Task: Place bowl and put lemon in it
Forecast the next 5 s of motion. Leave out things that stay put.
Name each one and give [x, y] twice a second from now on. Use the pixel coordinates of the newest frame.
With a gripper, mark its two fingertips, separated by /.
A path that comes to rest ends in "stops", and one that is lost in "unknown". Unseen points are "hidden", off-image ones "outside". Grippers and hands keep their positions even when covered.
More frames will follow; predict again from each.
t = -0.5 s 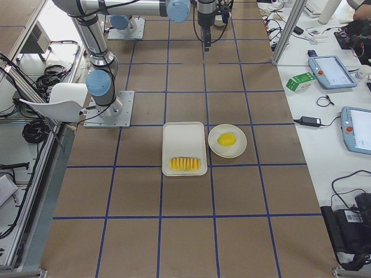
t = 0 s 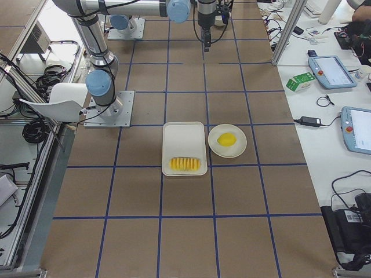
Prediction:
yellow lemon: [227, 140] [227, 140] [227, 140] [227, 140] [226, 139] [225, 136] [223, 111] [220, 87] [218, 68] [217, 57] [216, 47]
small white bowl: [220, 18] [220, 18] [220, 18] [220, 18] [220, 18] [220, 18] hidden hidden hidden hidden [209, 56]
left gripper: [207, 51]/[207, 47] [215, 79]/[215, 74] [224, 107]/[223, 102] [232, 135]/[231, 129] [231, 140]/[229, 133] [229, 141]/[228, 133] [226, 116]/[226, 108] [224, 91]/[223, 84] [221, 72]/[221, 65] [220, 62]/[219, 55] [218, 51]/[217, 44]

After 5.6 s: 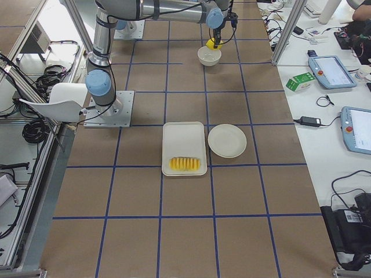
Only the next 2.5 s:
yellow lemon: [214, 45] [212, 49] [210, 54] [209, 57] stops
left gripper: [216, 48]/[216, 42] [214, 52]/[214, 46] [212, 57]/[212, 51] [211, 57]/[211, 52] [214, 49]/[214, 44] [210, 43]/[210, 38]

